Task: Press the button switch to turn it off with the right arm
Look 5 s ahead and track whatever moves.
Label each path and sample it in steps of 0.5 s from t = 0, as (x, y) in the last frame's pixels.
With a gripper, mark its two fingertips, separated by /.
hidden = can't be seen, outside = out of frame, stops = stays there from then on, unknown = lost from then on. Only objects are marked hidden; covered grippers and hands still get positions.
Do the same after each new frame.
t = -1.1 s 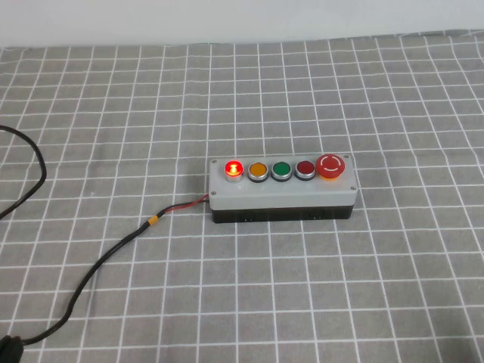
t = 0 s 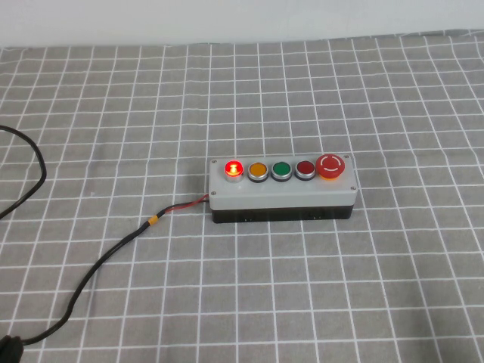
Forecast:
robot's right gripper: outside outside (424, 214)/(424, 214) (264, 170)/(264, 170) (232, 160)/(232, 160) (233, 161)/(233, 161) (230, 160)/(230, 160) (230, 159)/(230, 159) (239, 141)/(239, 141) (263, 89)/(263, 89) (366, 142)/(366, 142)

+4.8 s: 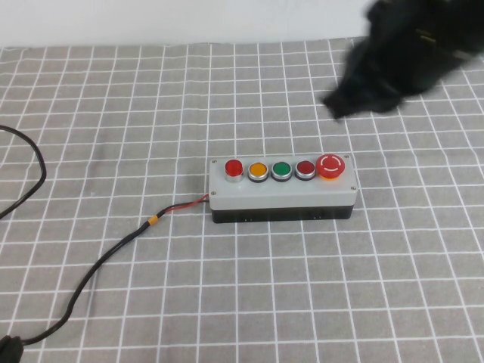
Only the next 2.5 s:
robot's right gripper: (339, 105)/(339, 105) (368, 169)/(368, 169) (385, 187)/(385, 187) outside outside outside

